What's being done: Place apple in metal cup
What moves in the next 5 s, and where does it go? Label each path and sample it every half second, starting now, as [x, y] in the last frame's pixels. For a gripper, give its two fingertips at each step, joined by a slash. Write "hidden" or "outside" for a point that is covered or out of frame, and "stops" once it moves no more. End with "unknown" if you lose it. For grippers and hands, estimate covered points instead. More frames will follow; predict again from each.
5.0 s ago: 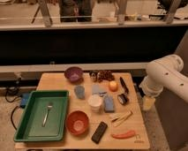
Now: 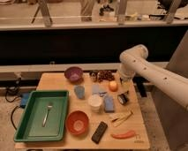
robot's right gripper: [124, 91]/[117, 74] [124, 91]/[116, 74] [122, 90]/[115, 73] [121, 90]/[114, 74] [119, 90]/[112, 74] [118, 91]/[111, 75] [118, 92]/[111, 76] [118, 93]/[111, 78] [117, 94]/[110, 79] [117, 95]/[110, 80] [117, 95]/[110, 81]

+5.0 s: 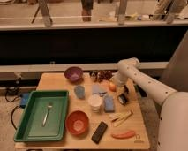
round black and silver object: [123, 99] [123, 98] [123, 98] [123, 98] [123, 97] [123, 97] [123, 96] [123, 96] stops
robot's right gripper: [117, 95]/[110, 81] [117, 96]/[110, 81] [118, 97]/[110, 82] [118, 97]/[110, 83] [118, 98]/[111, 83] [118, 98]/[111, 84] [117, 96]/[112, 86] [117, 95]/[112, 86] [116, 93]/[114, 89] [115, 91]/[114, 90] [116, 91]/[115, 89]

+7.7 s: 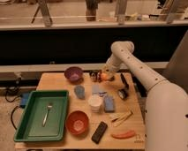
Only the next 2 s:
orange-red apple: [105, 77] [102, 76] [102, 75] [100, 73] [96, 71]
robot's right gripper: [106, 77]/[105, 76] [104, 77]/[103, 75] [104, 76]/[103, 75] [102, 74]/[101, 72] [97, 72]/[96, 71]

